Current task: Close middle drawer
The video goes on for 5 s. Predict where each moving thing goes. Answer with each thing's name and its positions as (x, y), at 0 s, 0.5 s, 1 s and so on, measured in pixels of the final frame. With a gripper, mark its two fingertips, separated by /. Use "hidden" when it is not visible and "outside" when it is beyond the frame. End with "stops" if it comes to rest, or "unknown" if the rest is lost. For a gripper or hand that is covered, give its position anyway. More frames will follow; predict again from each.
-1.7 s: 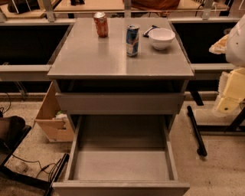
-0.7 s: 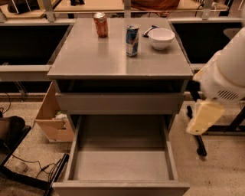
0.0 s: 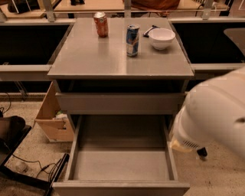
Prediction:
grey drawer: (121, 156) (121, 156) (121, 156) (121, 156) (121, 156) (121, 156) (121, 156) (121, 156) (121, 155) (121, 151) (121, 145)
robot gripper: (181, 112)/(172, 147) (178, 134)/(168, 161) (174, 157)/(164, 176) (171, 165)/(162, 181) outside outside outside outside outside (156, 185)/(147, 194) (155, 178)/(147, 191)

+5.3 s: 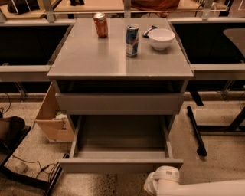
grey drawer: (121, 141) (121, 136) (121, 131) (121, 128) (121, 126) (121, 122) (121, 119) (121, 119) (121, 119) (121, 118) (121, 117)
robot gripper: (154, 172)/(146, 188) (153, 163)/(146, 177) (152, 155)/(145, 168) (150, 148)/(145, 160) (151, 145)/(146, 157) (152, 140)/(148, 155) (153, 136)/(150, 152) (153, 135)/(150, 152) (153, 135)/(150, 152) (153, 132)/(146, 158) (153, 132)/(145, 154)

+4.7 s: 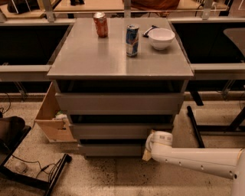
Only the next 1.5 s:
robot gripper: (152, 131)/(145, 159) (154, 133)/(146, 151) (157, 136)/(152, 150) (163, 138)/(157, 152)

